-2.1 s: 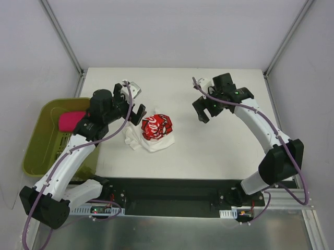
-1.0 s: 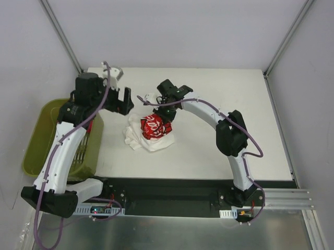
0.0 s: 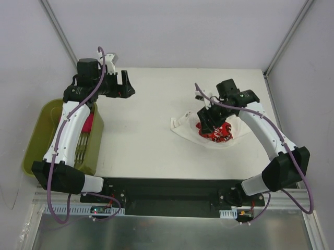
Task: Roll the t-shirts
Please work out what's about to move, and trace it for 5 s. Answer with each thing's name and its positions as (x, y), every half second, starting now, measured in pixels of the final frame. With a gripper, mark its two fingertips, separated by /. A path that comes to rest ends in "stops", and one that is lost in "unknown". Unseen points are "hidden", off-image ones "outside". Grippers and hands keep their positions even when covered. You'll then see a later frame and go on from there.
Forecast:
white t-shirt with red print: (212, 127) (213, 126) (213, 126) (207, 114) (194, 89) (215, 123) (223, 133) (223, 133) (221, 131) (212, 124) (204, 117)
robot's left gripper: (119, 89)/(135, 91) (119, 97)/(135, 100) (118, 100)/(134, 103) (120, 99)/(135, 101) (121, 93)/(136, 94) (123, 91)/(138, 92) (123, 97)/(138, 99) (118, 103)/(134, 106) (116, 105)/(132, 107) (116, 105)/(132, 107) (118, 101)/(134, 103)
robot's right gripper: (202, 133)/(209, 127) (187, 110)/(194, 104) (187, 114)/(189, 111) (184, 97)/(184, 97) (216, 32)/(216, 32) (260, 104)/(267, 105) (200, 116)/(204, 108) (189, 139)/(185, 133) (193, 141)/(190, 136) (193, 141)/(192, 140) (188, 92)/(188, 92)

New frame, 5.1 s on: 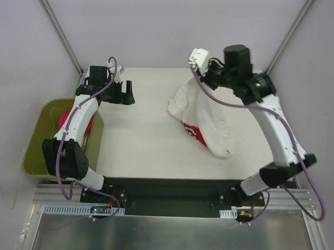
white t-shirt with red print: (202, 116) (202, 122) (207, 127) (206, 128) (206, 128) (207, 128) (205, 129) (188, 132) (186, 136) stops
robot's left gripper: (118, 99)/(134, 101) (147, 96)/(159, 100) (160, 100)/(171, 100) (170, 98)/(170, 98) (160, 88)/(168, 88) (172, 96)/(179, 96) (169, 104)/(170, 104) (139, 118)/(140, 118) (127, 108)/(137, 113) (125, 135)/(133, 141) (127, 141)/(133, 148)
robot's right gripper: (199, 76)/(199, 76) (242, 85)/(242, 85) (255, 114)/(255, 114) (249, 121)/(249, 121) (247, 116)/(247, 116) (249, 117)/(249, 117) (252, 114)/(252, 114) (250, 103)/(250, 103) (248, 104)/(248, 104) (248, 108)/(248, 108) (247, 108)/(247, 108)

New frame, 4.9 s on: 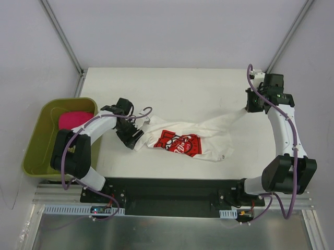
white t-shirt with red print: (186, 137) (186, 137) (195, 126) (188, 132) (185, 135) stops
robot's left gripper: (127, 140)/(133, 148) (127, 140)/(128, 140) (122, 109)/(122, 110) (128, 135)/(128, 136) (127, 118)/(131, 122) (128, 135)/(133, 136) (128, 140)/(134, 140) (128, 137)/(135, 137) (130, 138)/(134, 138) (130, 138)/(135, 138) (134, 139)/(138, 138)
robot's right gripper: (247, 108)/(247, 108) (247, 109)/(247, 109) (262, 75)/(262, 75) (252, 96)/(252, 96) (242, 101)/(242, 101) (237, 101)/(237, 101) (236, 101)/(236, 101) stops

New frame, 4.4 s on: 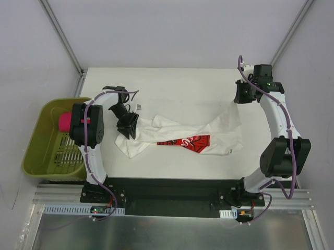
robot's left gripper: (130, 138)/(135, 138) (134, 139)/(138, 138) (134, 144)/(138, 143) (128, 143)/(133, 141) (131, 139)/(134, 137) (128, 134)/(132, 132) (129, 134)/(132, 132) (131, 139)/(135, 137) (133, 137)/(134, 136) (131, 127)/(134, 126) (129, 136)/(132, 135)

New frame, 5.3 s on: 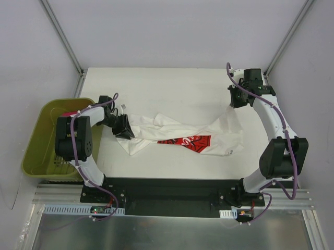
white t-shirt with red print: (185, 134) (185, 134) (185, 134) (185, 134) (182, 113) (179, 90) (189, 94) (197, 134) (187, 128) (185, 122) (184, 115)
robot's left gripper: (130, 138)/(134, 136) (132, 135)/(135, 133) (135, 136)/(138, 135) (136, 136)/(137, 136) (121, 97)/(121, 97) (105, 58)/(105, 58) (90, 63)/(91, 63) (73, 69)/(74, 69) (105, 54)/(106, 55) (132, 81)/(133, 81) (129, 68)/(130, 68)
robot's right gripper: (231, 104)/(231, 104) (232, 104)/(232, 104) (231, 105)/(231, 105) (231, 105)/(231, 105) (249, 80)/(249, 80) (271, 41)/(271, 41) (325, 50)/(325, 50) outside (294, 36)/(294, 36) (238, 73)/(238, 73) (245, 53)/(245, 53)

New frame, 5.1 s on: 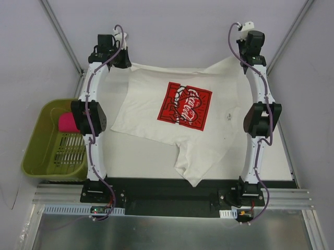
white t-shirt with red print: (184, 114) (184, 121) (184, 125) (185, 126) (184, 126) (184, 125) (190, 115) (197, 105) (194, 118) (185, 132) (184, 147)
robot's left gripper: (130, 64)/(130, 64) (131, 82)/(132, 82) (130, 130)/(138, 127) (133, 137)/(140, 133) (140, 137)/(143, 135) (136, 121)/(136, 121) (120, 57)/(120, 57) (98, 53)/(99, 53) (59, 67)/(61, 68) (73, 34)/(74, 35) (132, 82)/(132, 83)
robot's right gripper: (247, 48)/(247, 48) (248, 61)/(248, 61) (238, 101)/(238, 101) (234, 102)/(234, 102) (234, 102)/(234, 102) (242, 92)/(242, 92) (286, 39)/(286, 39) outside outside outside (248, 70)/(248, 70)

